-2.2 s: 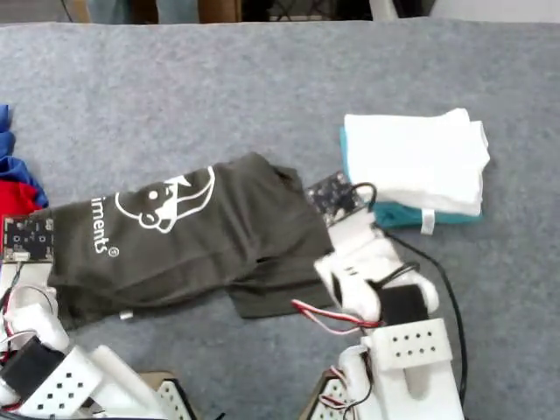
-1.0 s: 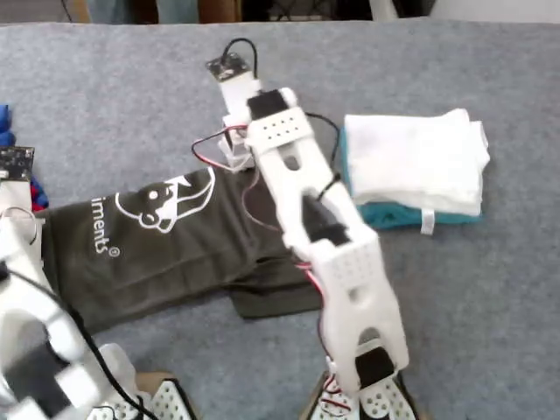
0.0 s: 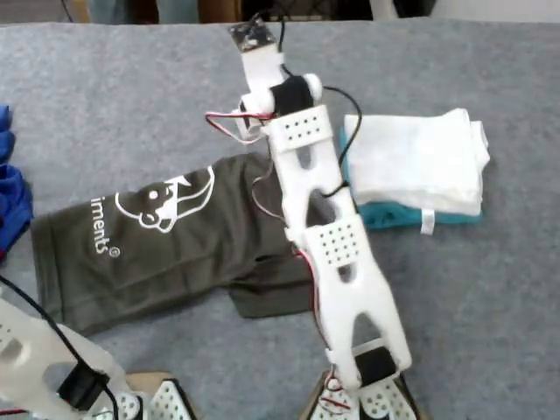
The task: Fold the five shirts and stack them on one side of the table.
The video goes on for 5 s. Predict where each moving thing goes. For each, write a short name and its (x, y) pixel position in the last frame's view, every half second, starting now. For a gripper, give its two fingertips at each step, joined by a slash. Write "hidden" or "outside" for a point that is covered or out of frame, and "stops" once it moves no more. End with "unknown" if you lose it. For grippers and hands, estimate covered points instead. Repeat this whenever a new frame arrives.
left gripper: outside (17, 252)/(1, 261) (43, 241)/(19, 243) (64, 255)/(43, 255) (54, 255)/(42, 255) (54, 255)/(42, 255) (54, 255)/(42, 255) (54, 255)/(42, 255) (53, 251)/(39, 252) (48, 237)/(31, 240) (53, 239)/(40, 239)
right gripper: (255, 138)/(270, 136) (263, 148)/(279, 147) (271, 218)/(288, 220) (255, 257)/(270, 260) (247, 261)/(262, 264) (240, 248)/(254, 252) (243, 269)/(258, 274) (257, 320)/(271, 326) (268, 243)/(283, 247) (258, 180)/(274, 178) (263, 164)/(276, 166)

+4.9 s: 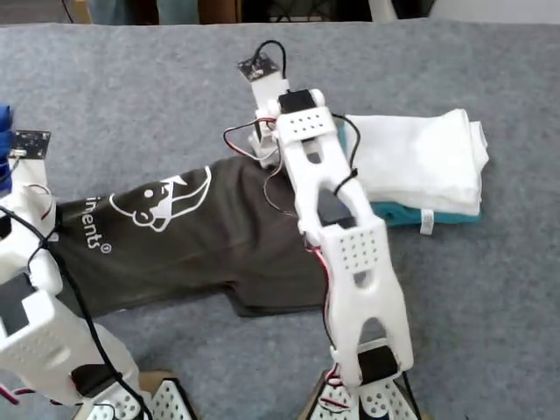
left gripper: (53, 239)/(40, 239) (50, 239)/(39, 239) (47, 239)/(37, 239) (48, 242)/(36, 243) (51, 247)/(35, 248) (53, 251)/(34, 253) (50, 254)/(30, 256) (48, 255)/(30, 257) (49, 253)/(31, 254) (48, 253)/(31, 254) (44, 258)/(26, 261)
right gripper: (266, 163)/(279, 165) (253, 171)/(264, 172) (240, 179)/(250, 180) (246, 177)/(256, 178) (257, 173)/(268, 173) (268, 168)/(279, 169) (271, 137)/(286, 138) (260, 190)/(279, 199) (273, 280)/(292, 291) (278, 309)/(295, 322) (280, 317)/(291, 327)

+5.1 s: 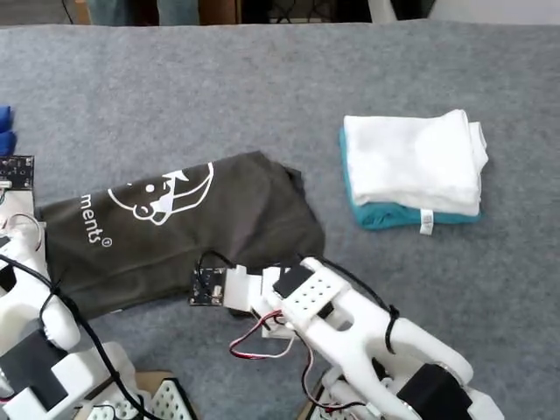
dark olive printed T-shirt: (180, 238) (178, 236) (174, 232) (171, 229) (170, 229) (170, 228) (170, 228) (169, 228) (176, 225) (199, 219) (220, 215)
left gripper: (43, 260)/(25, 262) (43, 260)/(25, 262) (43, 260)/(25, 263) (37, 261)/(20, 264) (27, 261)/(10, 266) (27, 259)/(8, 273) (59, 271)/(33, 284) (50, 271)/(40, 275) (64, 239)/(57, 243) (133, 201)/(126, 203) (210, 199)/(203, 199)
right gripper: (280, 318)/(291, 327) (278, 289)/(285, 293) (264, 236)/(271, 239) (253, 197)/(263, 202) (249, 174)/(265, 182) (258, 169)/(278, 182) (272, 199)/(292, 216) (273, 199)/(293, 217) (283, 188)/(303, 203) (334, 162)/(355, 168) (397, 143)/(421, 148)

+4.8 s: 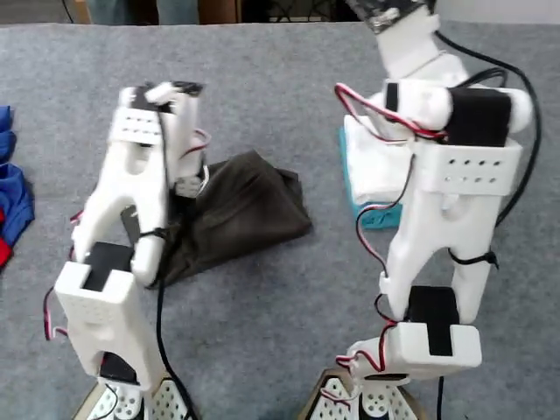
dark olive printed T-shirt: (215, 216) (227, 214) (233, 215) (235, 215) (235, 215) (236, 215) (236, 214) stops
left gripper: (189, 200)/(182, 200) (242, 198)/(235, 197) (267, 195)/(260, 194) (284, 194)/(275, 192) (293, 182)/(275, 185) (236, 193)/(216, 199) (136, 225)/(119, 231) (36, 256)/(22, 263) (16, 262)/(3, 270) stops
right gripper: (388, 144)/(412, 148) (409, 141)/(433, 147) (418, 140)/(441, 147) (422, 140)/(444, 147) (422, 140)/(444, 147) (376, 153)/(397, 160) (301, 176)/(318, 182) (225, 198)/(240, 204) (228, 203)/(243, 210) (252, 205)/(267, 213) (275, 207)/(291, 215)

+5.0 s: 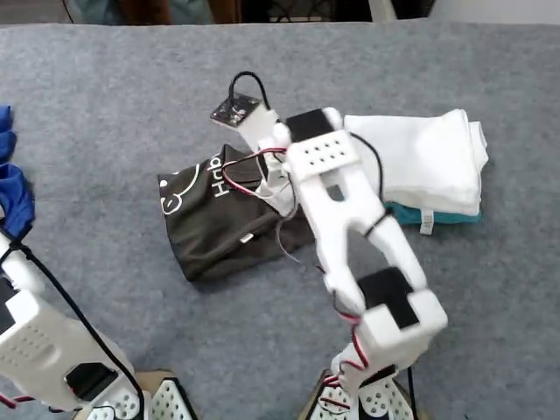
left gripper: (16, 262)/(3, 270) (16, 262)/(3, 270) (16, 262)/(3, 270) (16, 262)/(3, 270) (16, 262)/(3, 270) (16, 262)/(3, 270) (19, 260)/(5, 267) (60, 219)/(43, 228) (141, 177)/(123, 185) (183, 185)/(165, 187) (191, 190)/(172, 189)
right gripper: (275, 207)/(291, 215) (291, 250)/(304, 255) (277, 202)/(293, 210) (268, 199)/(283, 207) (258, 196)/(273, 203) (244, 182)/(257, 185) (259, 151)/(273, 152) (278, 130)/(295, 132) (280, 169)/(297, 173) (298, 207)/(312, 209) (306, 215)/(319, 215)

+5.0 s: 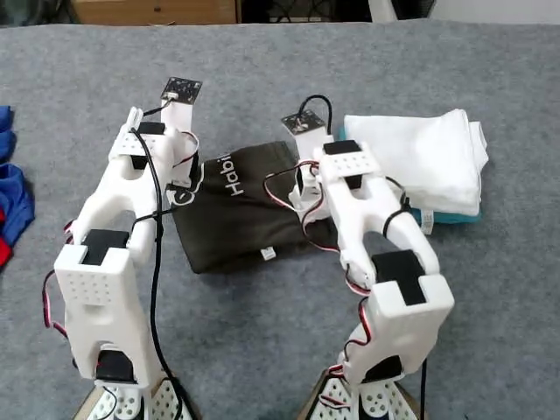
left gripper: (191, 191)/(172, 190) (187, 174)/(169, 178) (214, 241)/(199, 243) (219, 257)/(205, 259) (198, 225)/(182, 230) (171, 200)/(154, 206) (155, 193)/(139, 199) (152, 194)/(137, 200) (149, 195)/(136, 202) stops
right gripper: (305, 217)/(318, 218) (314, 179)/(332, 178) (285, 153)/(301, 155) (281, 160)/(296, 160) (291, 141)/(307, 142) (303, 142)/(320, 144) (304, 165)/(321, 168) (295, 189)/(313, 192) (287, 214)/(304, 217) (280, 223)/(296, 226) (277, 220)/(291, 222)

